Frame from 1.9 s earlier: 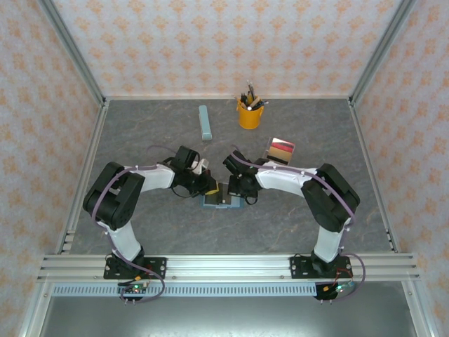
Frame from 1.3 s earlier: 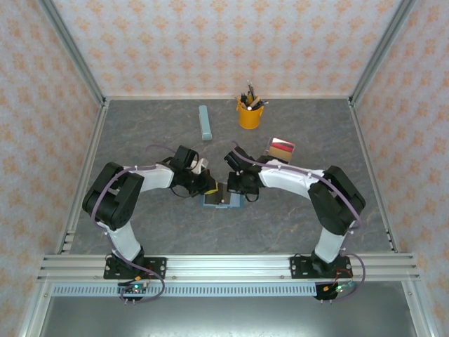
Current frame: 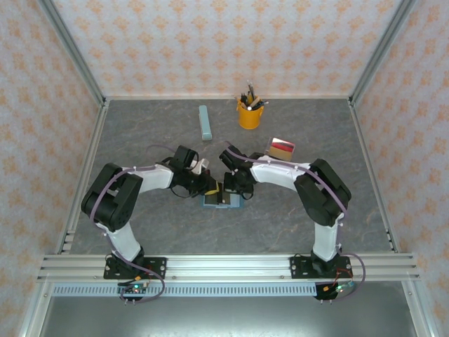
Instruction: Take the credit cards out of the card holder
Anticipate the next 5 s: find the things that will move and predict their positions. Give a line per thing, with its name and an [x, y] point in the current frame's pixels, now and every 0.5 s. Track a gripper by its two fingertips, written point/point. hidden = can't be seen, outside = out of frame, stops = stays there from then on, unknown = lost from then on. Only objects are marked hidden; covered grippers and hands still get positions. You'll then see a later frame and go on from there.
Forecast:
black credit card: [224, 194] [209, 183] [212, 170] [217, 156] [231, 148] [249, 147] [266, 156] [274, 160] stops
robot's left gripper: [218, 190]/[218, 190] [202, 178]/[203, 178] [206, 161]/[207, 161] [211, 150]/[211, 150] [203, 158]/[211, 152] [165, 164]/[190, 159] [164, 167]/[189, 163] stops
robot's right gripper: [232, 191]/[232, 191] [228, 183]/[232, 184] [225, 157]/[236, 164] [217, 149]/[222, 154] [228, 151]/[228, 151] [266, 144]/[266, 144] [269, 156]/[269, 156] [274, 160]/[274, 160] [276, 160]/[276, 160] [278, 159]/[278, 159] [279, 154]/[279, 154]

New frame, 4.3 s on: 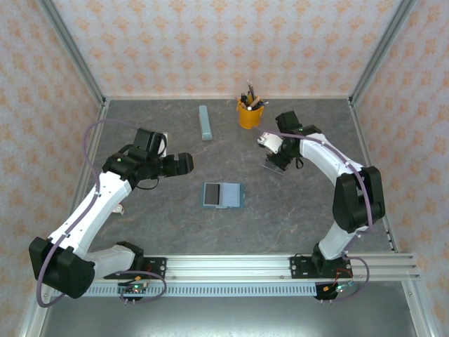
robot's left gripper: [165, 168]/[189, 164] [165, 168]/[190, 164] [165, 168]/[190, 164] [166, 169]/[190, 165] [169, 170]/[193, 166] [181, 179]/[202, 171] [199, 186]/[209, 183] [204, 189]/[208, 188] stops
robot's right gripper: [277, 160]/[277, 160] [278, 158]/[278, 158] [278, 153]/[278, 153] [278, 155]/[281, 150] [275, 142]/[281, 138] [246, 163]/[257, 165] [220, 185]/[227, 187] [219, 188]/[223, 189] stops

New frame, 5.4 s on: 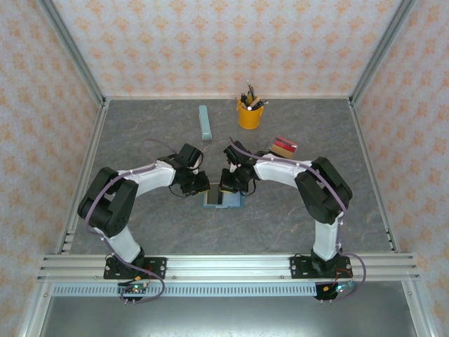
dark grey credit card: [215, 194] [217, 194] [218, 194] [219, 194] [225, 193] [225, 184] [221, 169] [220, 162] [219, 154] [231, 144] [250, 136]
robot's left gripper: [205, 190]/[208, 189] [207, 186]/[208, 186] [210, 192]/[211, 192] [210, 192]/[210, 192] [209, 192]/[210, 191] [205, 181]/[214, 176] [212, 171]/[221, 162] [218, 159]/[220, 155] [216, 151]/[216, 150] [212, 148]/[213, 147] [170, 167]/[191, 157]
robot's right gripper: [223, 190]/[223, 190] [225, 191]/[225, 191] [225, 191]/[228, 192] [222, 191]/[226, 192] [229, 191]/[229, 191] [233, 182]/[233, 182] [230, 164]/[230, 164] [227, 158]/[227, 158] [225, 152]/[228, 156] [221, 149]/[221, 149] [251, 131]/[251, 131]

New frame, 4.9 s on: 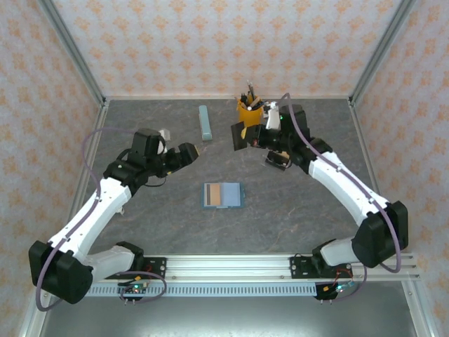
dark grey credit card: [239, 136] [270, 137] [280, 142] [279, 154] [278, 157] stops
robot's left gripper: [177, 164]/[196, 153] [148, 173]/[174, 167] [149, 173]/[175, 168] [150, 174]/[176, 169] [152, 174]/[178, 169] [158, 178]/[183, 173] [175, 188]/[196, 178] [187, 191]/[203, 181] [197, 191]/[206, 186] [203, 193]/[208, 191] [205, 195]/[209, 193]
robot's right gripper: [243, 134]/[243, 134] [281, 135]/[281, 135] [280, 139]/[280, 139] [279, 148]/[279, 148] [277, 153]/[279, 150] [277, 138]/[283, 134] [251, 166]/[262, 166] [216, 183]/[227, 181] [217, 190]/[227, 188] [220, 190]/[225, 189] [220, 190]/[223, 189]

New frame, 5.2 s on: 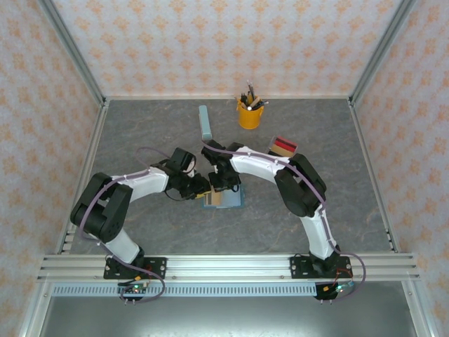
robot's left gripper: [206, 194]/[210, 191] [205, 193]/[210, 191] [206, 194]/[210, 192] [206, 194]/[209, 193] [204, 194]/[209, 192] [206, 195]/[209, 194] [207, 194]/[211, 193] [209, 194]/[211, 193] [206, 193]/[206, 193] [211, 191]/[217, 189] [226, 191]/[234, 187]
robot's right gripper: [220, 190]/[223, 189] [220, 190]/[223, 189] [220, 190]/[223, 189] [222, 190]/[222, 190] [222, 190]/[222, 190] [222, 190]/[222, 190] [222, 190]/[222, 190] [222, 190]/[222, 190] [226, 186]/[232, 186] [231, 182]/[241, 182] [240, 173]/[252, 176]

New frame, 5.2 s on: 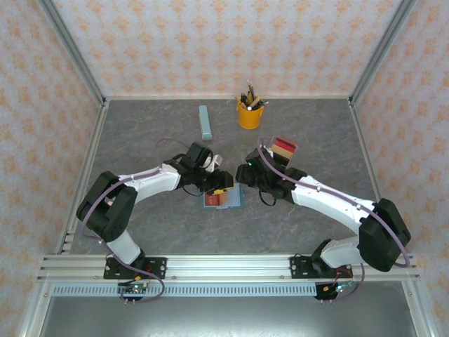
gold credit card: [222, 193] [227, 194] [227, 194] [227, 194] [227, 194] [227, 194] [226, 194] [219, 193] [210, 182] [209, 161] [212, 153]
robot's left gripper: [226, 190]/[234, 186] [227, 193]/[231, 191] [216, 187]/[222, 184] [209, 192]/[215, 189] [215, 191]/[219, 188] [218, 192]/[222, 190] [221, 190]/[223, 189] [216, 188]/[217, 188] [202, 170]/[202, 170] [205, 152]/[205, 152] [203, 148]/[204, 147]
robot's right gripper: [241, 173]/[254, 175] [242, 176]/[251, 178] [236, 182]/[241, 183] [232, 186]/[235, 186] [235, 190]/[236, 190] [235, 190]/[236, 190] [235, 190]/[236, 190] [235, 190]/[235, 190] [221, 167]/[229, 169] [211, 152]/[221, 158] [211, 148]/[214, 151]

